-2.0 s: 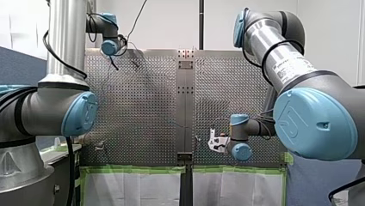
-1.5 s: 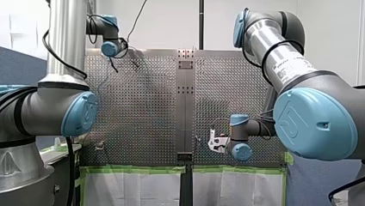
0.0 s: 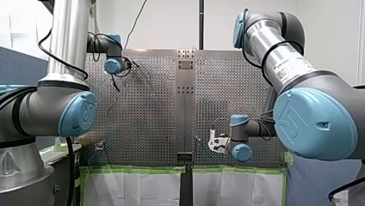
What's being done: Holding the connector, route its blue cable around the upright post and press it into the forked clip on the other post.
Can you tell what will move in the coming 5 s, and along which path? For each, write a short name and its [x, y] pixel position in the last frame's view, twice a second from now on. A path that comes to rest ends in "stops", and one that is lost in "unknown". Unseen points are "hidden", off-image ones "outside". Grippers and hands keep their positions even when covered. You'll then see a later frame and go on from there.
robot's left gripper: [128, 63] [129, 72] [127, 74] [125, 71] [123, 69] [115, 60] [119, 37] [125, 35] [124, 53] [123, 57] [121, 60]

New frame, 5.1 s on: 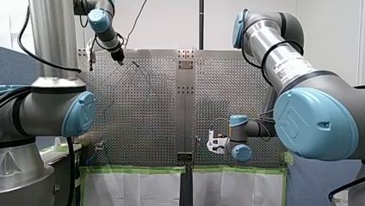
robot's left gripper: [121, 60] [120, 60] [119, 54] [122, 57] [132, 76] [140, 88] [147, 78] [145, 71] [143, 68] [142, 64] [143, 63]

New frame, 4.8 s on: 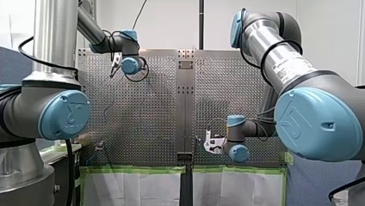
robot's left gripper: [142, 63] [144, 65] [144, 69] [144, 78] [145, 81] [146, 93] [143, 99] [142, 103] [140, 114] [140, 116] [139, 123]

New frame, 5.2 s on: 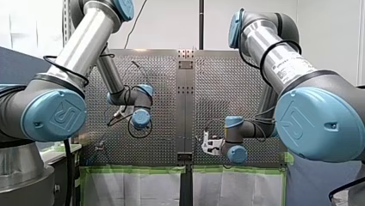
robot's left gripper: [140, 125] [142, 128] [145, 132] [147, 132] [155, 137] [166, 139] [172, 140] [176, 139] [181, 138] stops

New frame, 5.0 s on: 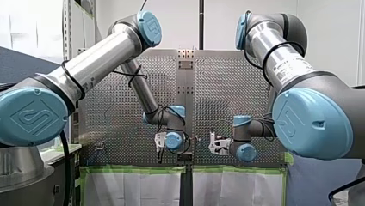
robot's right gripper: [220, 142] [220, 142] [220, 142] [221, 142] [223, 142] [228, 148] [238, 148] [234, 146] stops

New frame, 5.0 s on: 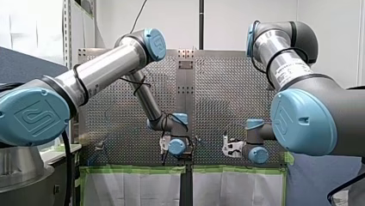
robot's left gripper: [186, 141] [187, 141] [187, 140] [186, 140] [186, 140] [186, 136] [186, 138] [186, 144] [185, 152] [184, 150] [185, 143]

